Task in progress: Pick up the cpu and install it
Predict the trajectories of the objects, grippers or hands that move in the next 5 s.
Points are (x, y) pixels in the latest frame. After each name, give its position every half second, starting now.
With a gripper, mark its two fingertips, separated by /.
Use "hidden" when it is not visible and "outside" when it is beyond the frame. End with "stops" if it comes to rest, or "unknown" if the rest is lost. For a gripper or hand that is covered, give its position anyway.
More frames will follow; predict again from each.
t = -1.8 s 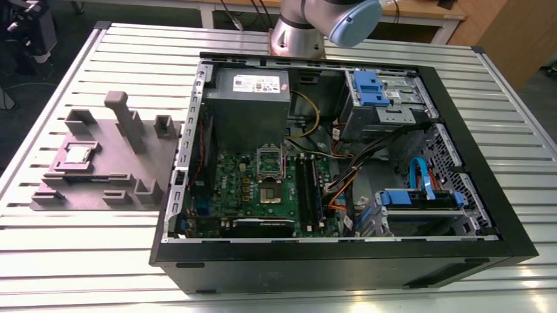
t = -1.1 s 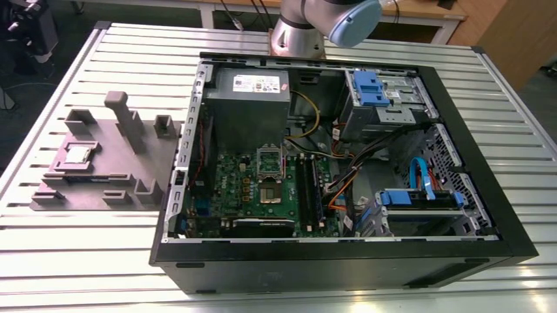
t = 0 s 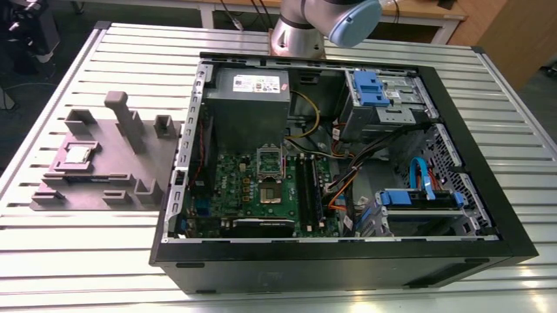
gripper: (49, 78)/(11, 75) (50, 80)/(11, 78) (52, 84)/(13, 82) (52, 85)/(13, 83) (52, 85)/(14, 83) (53, 87)/(15, 85) (56, 90)/(18, 89) (58, 95)/(21, 94) (61, 102)/(24, 100) (62, 107)/(26, 106) (63, 110)/(27, 109)

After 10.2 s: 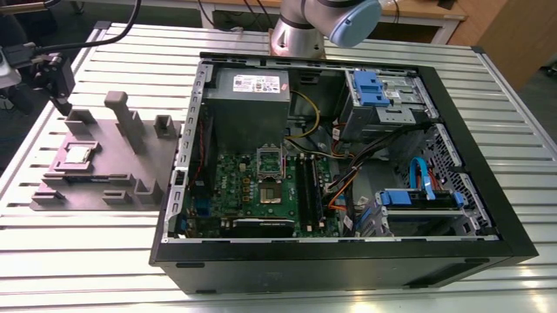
gripper: (67, 117)/(32, 116) (67, 117)/(33, 117) (68, 118)/(33, 118) (68, 118)/(34, 118) (68, 118)/(34, 118) (69, 120)/(35, 120) (72, 123)/(38, 123) (74, 127)/(41, 127) (77, 131)/(44, 131) (78, 134)/(46, 134) (80, 137)/(49, 137)

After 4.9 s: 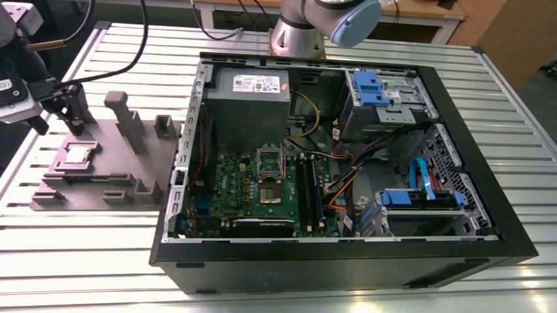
gripper: (80, 137)/(48, 137) (81, 139)/(50, 139) (82, 140)/(50, 140) (82, 140)/(51, 140) (82, 141)/(51, 141) (84, 143)/(53, 143) (87, 147)/(56, 146) (89, 150)/(59, 149) (90, 153)/(60, 153) stops

